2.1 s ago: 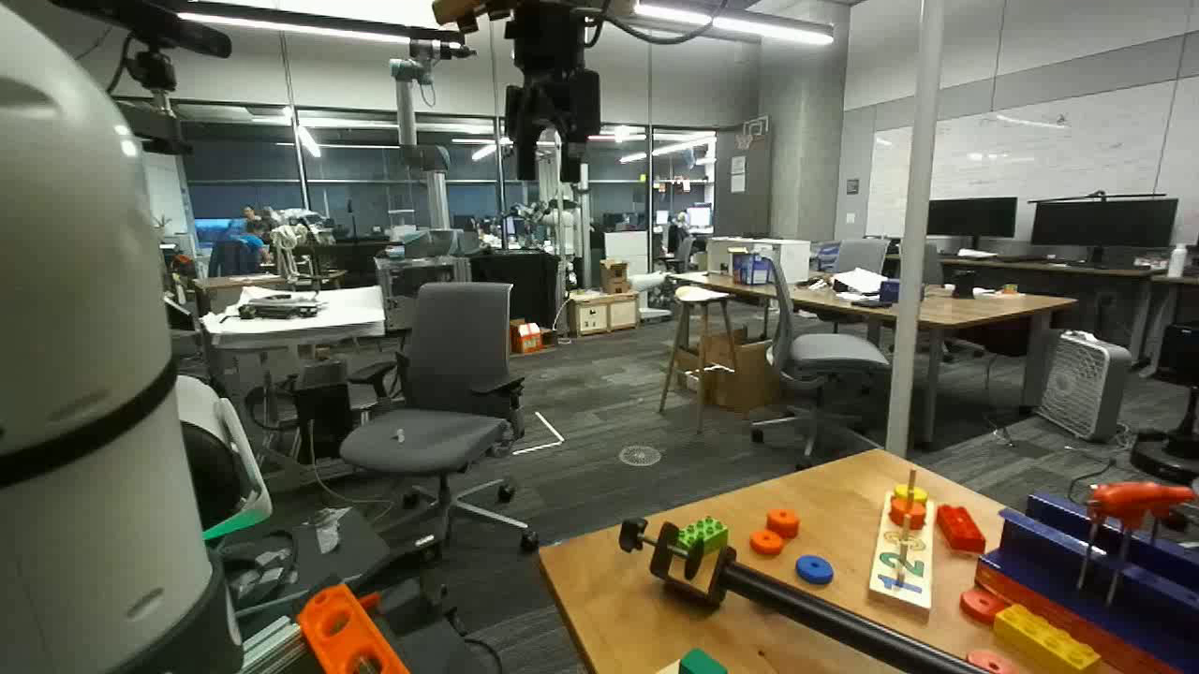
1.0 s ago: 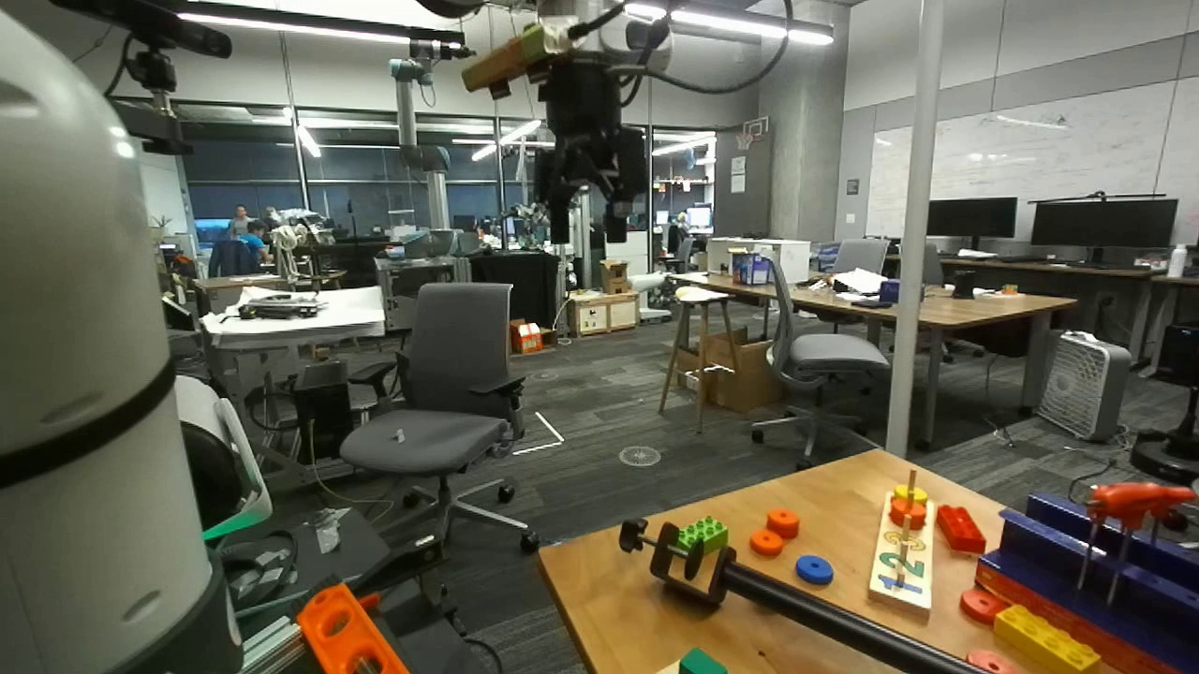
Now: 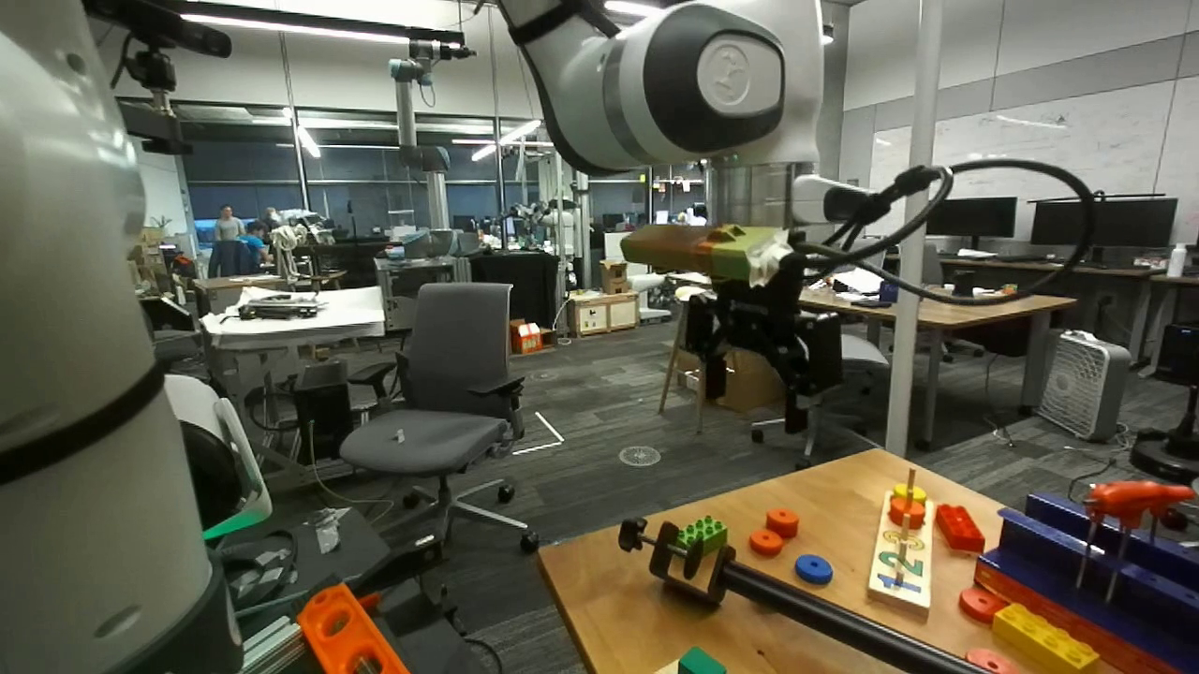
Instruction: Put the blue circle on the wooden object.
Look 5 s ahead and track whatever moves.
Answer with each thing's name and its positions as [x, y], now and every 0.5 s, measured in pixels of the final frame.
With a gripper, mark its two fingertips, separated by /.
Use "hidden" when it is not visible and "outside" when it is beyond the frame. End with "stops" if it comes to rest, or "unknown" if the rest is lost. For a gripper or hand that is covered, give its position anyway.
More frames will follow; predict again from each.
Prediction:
blue ring: [813, 569] [813, 569] [813, 569] [813, 569] [813, 569] [813, 569] [813, 569] [818, 572] [831, 567] [849, 547] [864, 538]
gripper: [794, 429]/[719, 399] [812, 484]/[740, 442] [850, 534]/[776, 485] [845, 571]/[775, 519] [846, 585]/[778, 532] [852, 596]/[784, 543] [863, 603]/[793, 552] [862, 604]/[799, 559] [848, 588]/[815, 564] [867, 568]/[834, 549] [901, 494]/[866, 482]

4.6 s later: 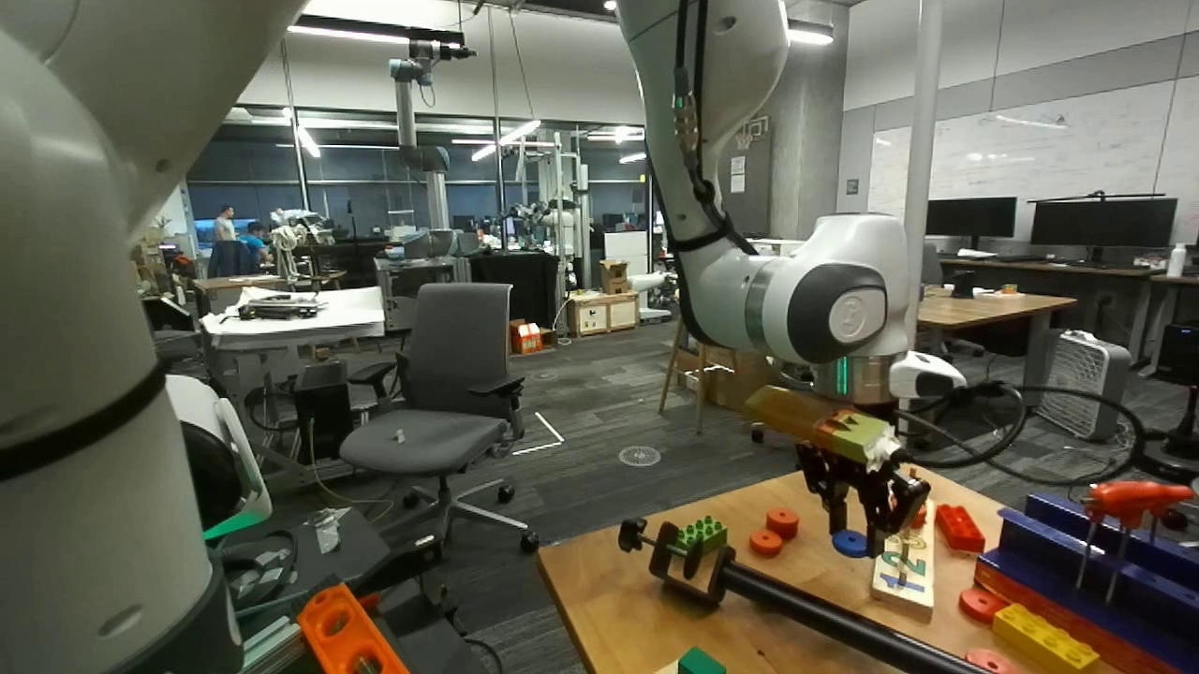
blue ring: [852, 543] [866, 536] [881, 530] [894, 525] [903, 530] [911, 534] [917, 537] [916, 538] [912, 538] [904, 534] [896, 548]
gripper: [874, 553]/[841, 535] [905, 493]/[870, 480] [906, 515]/[871, 501] [921, 536]/[885, 522] [937, 548]/[900, 532] [940, 552]/[904, 536] [942, 548]/[907, 532] [941, 550]/[906, 533] [935, 550]/[901, 532] [928, 548]/[895, 528] [924, 553]/[892, 532]

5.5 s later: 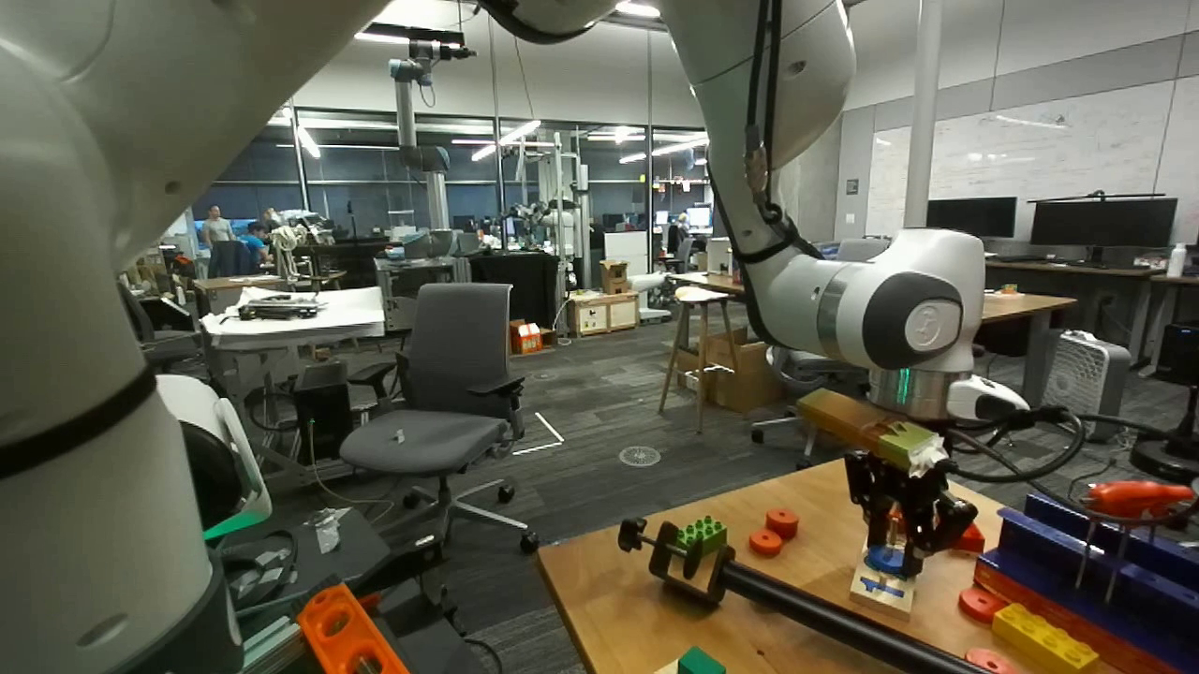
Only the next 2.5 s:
gripper: [912, 574]/[879, 552] [922, 573]/[855, 530] [921, 444]/[852, 425] [887, 326]/[825, 326] [816, 227]/[766, 242] [710, 160]/[667, 174]

